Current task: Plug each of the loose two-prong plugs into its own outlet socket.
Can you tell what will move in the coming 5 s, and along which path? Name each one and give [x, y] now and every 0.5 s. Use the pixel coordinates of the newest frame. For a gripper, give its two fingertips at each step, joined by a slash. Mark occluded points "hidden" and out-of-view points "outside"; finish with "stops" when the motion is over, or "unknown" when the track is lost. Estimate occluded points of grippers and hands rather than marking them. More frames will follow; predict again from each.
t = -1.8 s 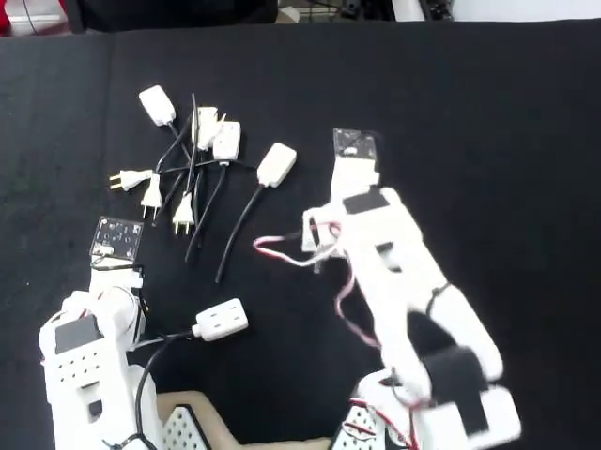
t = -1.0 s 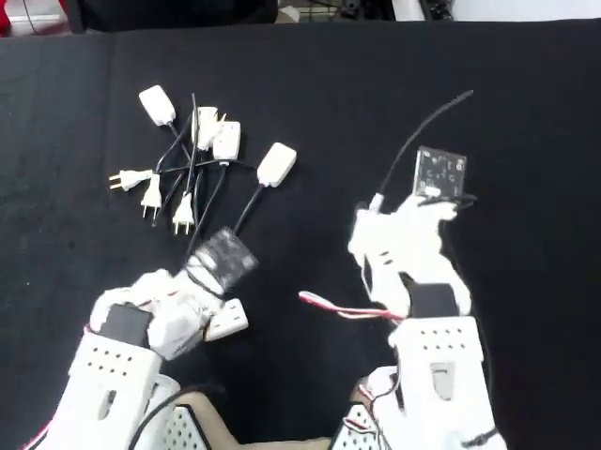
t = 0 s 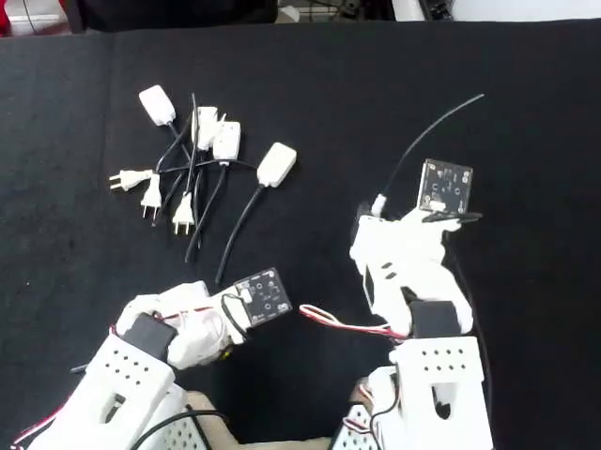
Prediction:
white outlet socket with black cord: [202, 327] [204, 327] [213, 320] [222, 312] [241, 289] [252, 266] [254, 259] stops
white two-prong plug with black cord: [374, 214] [367, 214] [367, 215] [367, 216] [367, 217] [367, 217] [360, 220] [309, 232] [276, 238] [288, 243] [317, 248]
left gripper: [208, 317]/[224, 351] [210, 315]/[224, 343] [211, 309]/[223, 336] [211, 303]/[223, 330] [227, 279]/[240, 306] [239, 255]/[255, 279] [223, 249]/[247, 269] [154, 274]/[176, 280] [133, 298]/[148, 300] [139, 302]/[150, 304] [143, 303]/[153, 306]
right gripper: [362, 206]/[379, 212] [356, 207]/[373, 212] [356, 208]/[373, 213] [355, 210]/[373, 214] [355, 210]/[373, 215] [355, 210]/[373, 215] [347, 216]/[365, 217] [297, 230]/[314, 228] [264, 237]/[282, 232] [277, 242]/[295, 238] [310, 248]/[326, 245]

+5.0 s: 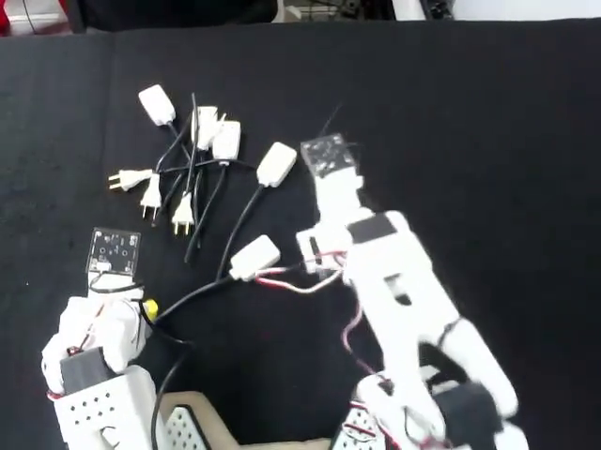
white two-prong plug with black cord: [317, 248] [331, 291] [328, 288] [328, 287] [330, 287] [325, 274] [311, 258] [289, 246] [275, 254] [271, 277] [276, 282]
right gripper: [310, 248]/[326, 245] [319, 285]/[339, 281] [313, 276]/[338, 271] [311, 268]/[336, 264] [317, 267]/[334, 263] [314, 259]/[331, 256] [302, 249]/[318, 246] [277, 238]/[294, 234] [261, 231]/[279, 229] [257, 230]/[274, 226] [275, 218]/[294, 218]

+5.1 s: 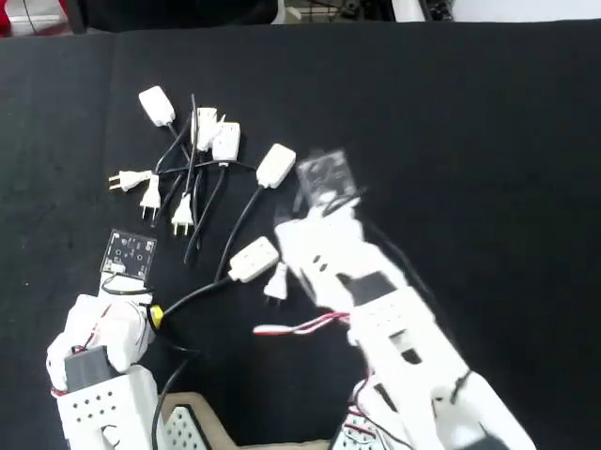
white two-prong plug with black cord: [278, 282] [282, 282] [280, 284] [281, 282] [312, 270] [345, 258] [348, 260] [349, 260] [349, 264] stops
right gripper: [280, 216]/[300, 217] [295, 248]/[316, 248] [276, 265]/[297, 268] [273, 270]/[292, 271] [303, 254]/[319, 253] [333, 242]/[350, 239] [337, 246]/[356, 243] [338, 250]/[359, 247] [338, 251]/[358, 249] [338, 253]/[358, 250] [338, 256]/[361, 253]

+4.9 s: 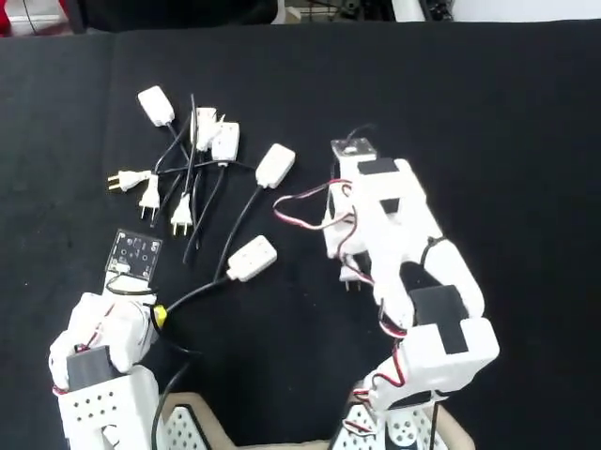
white two-prong plug with black cord: [350, 267] [350, 268] [352, 271] [351, 275] [347, 280] [345, 281] [337, 286] [329, 285] [324, 266] [313, 250] [282, 236]
right gripper: [338, 255]/[361, 252] [340, 259]/[361, 256] [339, 262]/[360, 259] [333, 264]/[356, 260] [327, 264]/[352, 259] [325, 262]/[350, 258] [317, 268]/[340, 263] [313, 266]/[333, 262] [312, 251]/[329, 247] [302, 244]/[319, 239] [270, 233]/[288, 227]

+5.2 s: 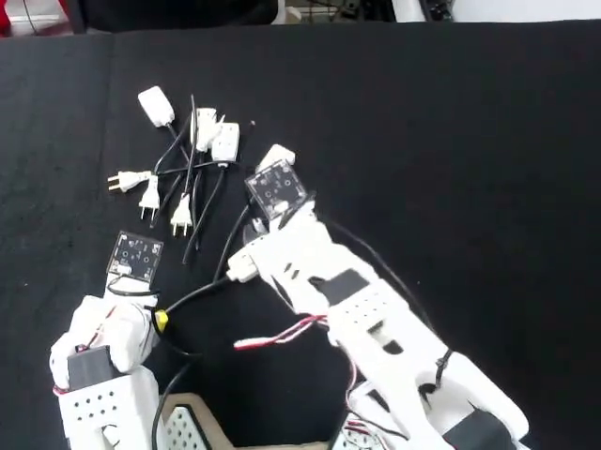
white outlet socket with black cord: [251, 259] [251, 260] [251, 261] [251, 262] [251, 262] [251, 262] [251, 262] [251, 262] [254, 257] [257, 253] [301, 242]
white two-prong plug with black cord: [263, 235] [261, 239] [259, 241] [260, 241] [262, 241] [264, 242] [266, 244] [264, 246] [272, 241] [281, 236] [321, 228]
right gripper: [250, 232]/[269, 225] [247, 234]/[265, 227] [245, 235]/[264, 229] [246, 236]/[265, 229] [249, 240]/[267, 233] [251, 243]/[269, 235] [254, 241]/[272, 234] [252, 240]/[270, 234] [259, 238]/[278, 232] [267, 236]/[285, 230] [309, 227]/[327, 221]

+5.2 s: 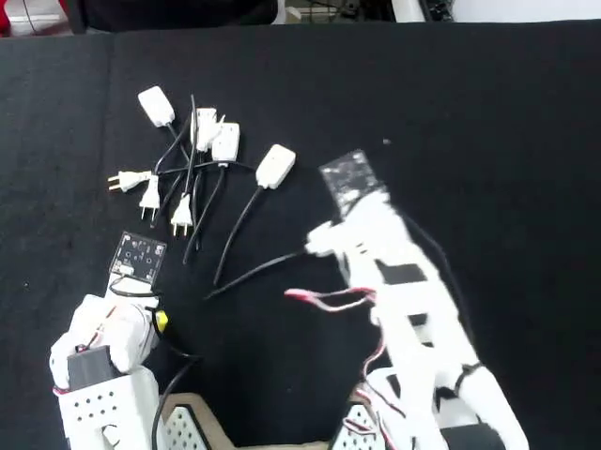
white outlet socket with black cord: [330, 236] [436, 225] [482, 230] [490, 231] stops
white two-prong plug with black cord: [345, 223] [449, 212] [501, 217] [511, 224] hidden hidden [518, 226] stops
white outlet socket with black cord: [275, 166] [275, 166] [275, 166] [275, 166] [275, 166] [275, 166] [275, 166] [275, 166] [269, 161] [254, 155] [242, 194]
left gripper: [153, 311]/[164, 317] [153, 311]/[164, 317] [153, 311]/[164, 317] [153, 311]/[164, 317] [153, 311]/[164, 317] [160, 290]/[178, 296] [187, 233]/[216, 241] [228, 167]/[260, 180] [240, 159]/[269, 174] [230, 163]/[252, 174] [236, 182]/[259, 195]
right gripper: [335, 221]/[353, 217] [439, 212]/[457, 210] [494, 216]/[511, 220] [501, 221]/[521, 228] [498, 234]/[525, 243] [473, 250]/[504, 259] [459, 241]/[489, 251] [465, 231]/[495, 239] [462, 228]/[491, 236] stops

